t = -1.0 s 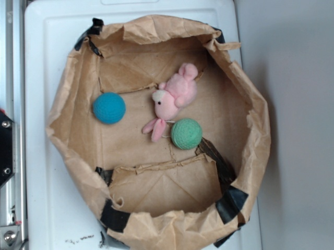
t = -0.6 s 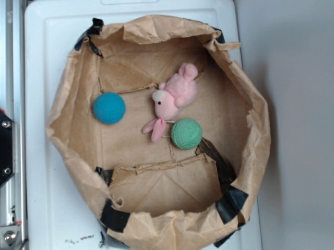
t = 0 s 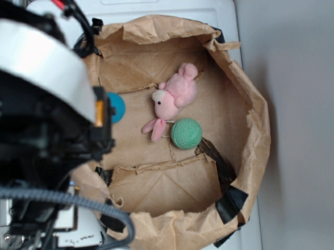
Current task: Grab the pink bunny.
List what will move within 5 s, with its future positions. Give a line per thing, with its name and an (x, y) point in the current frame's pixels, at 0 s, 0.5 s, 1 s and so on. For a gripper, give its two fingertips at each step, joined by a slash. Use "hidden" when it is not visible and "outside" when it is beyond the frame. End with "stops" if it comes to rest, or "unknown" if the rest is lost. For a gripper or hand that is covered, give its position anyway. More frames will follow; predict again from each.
pink plush bunny: (173, 99) (173, 99) (173, 99) hidden hidden (173, 99) (173, 99) (173, 99) (173, 99) (173, 99) (180, 101)
black robot gripper: (70, 96)/(70, 154) (82, 94)/(82, 152) (132, 86)/(132, 141) (158, 81)/(158, 130) (153, 78)/(153, 123) (142, 78)/(142, 119) (149, 78)/(149, 118) (151, 79)/(151, 118) (151, 79)/(151, 118) (155, 78)/(160, 113) (174, 83)/(179, 114)

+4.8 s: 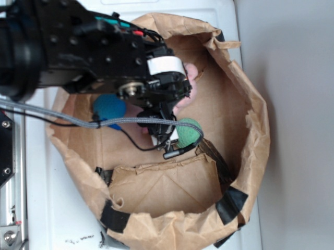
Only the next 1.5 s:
pink plush bunny: (174, 99) (189, 103) (201, 106) (230, 101)
green crocheted ball: (186, 134) (201, 134) (211, 135) (217, 137)
black robot gripper: (162, 78)/(168, 111) (194, 89)/(196, 117) (208, 94)/(209, 118) (233, 86)/(237, 110)

